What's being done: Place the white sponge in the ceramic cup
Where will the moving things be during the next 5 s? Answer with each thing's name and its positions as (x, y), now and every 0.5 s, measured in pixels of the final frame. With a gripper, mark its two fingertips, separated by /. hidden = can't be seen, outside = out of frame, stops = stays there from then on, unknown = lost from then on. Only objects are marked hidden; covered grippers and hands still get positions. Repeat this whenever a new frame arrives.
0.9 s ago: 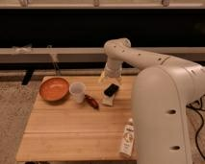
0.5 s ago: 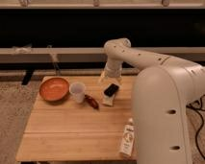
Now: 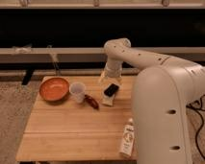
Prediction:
robot's right gripper: (99, 86)/(119, 85) (99, 86)/(119, 85) (99, 86)/(119, 85) (99, 86)/(119, 85) (99, 89)/(118, 88) (96, 100)/(115, 98) (97, 101)/(116, 99) (102, 101)/(115, 101) (107, 100)/(110, 100) (109, 100)/(110, 100) (106, 99)/(108, 98)

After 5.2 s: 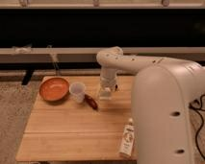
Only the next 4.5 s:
white sponge: (106, 93) (101, 85) (94, 78) (85, 81) (78, 86) (78, 86) (79, 86) (82, 84) (87, 87) (92, 91)
white cup: (78, 92) (78, 92) (78, 92) (78, 92) (78, 92) (78, 92) (79, 92) (80, 90) (84, 89) (88, 88)
robot's right gripper: (106, 96)/(107, 96) (101, 88)/(103, 88) (92, 79)/(94, 79) (84, 82)/(85, 82) (76, 84)/(78, 83) (72, 87)/(84, 83) (69, 87)/(86, 82) stops

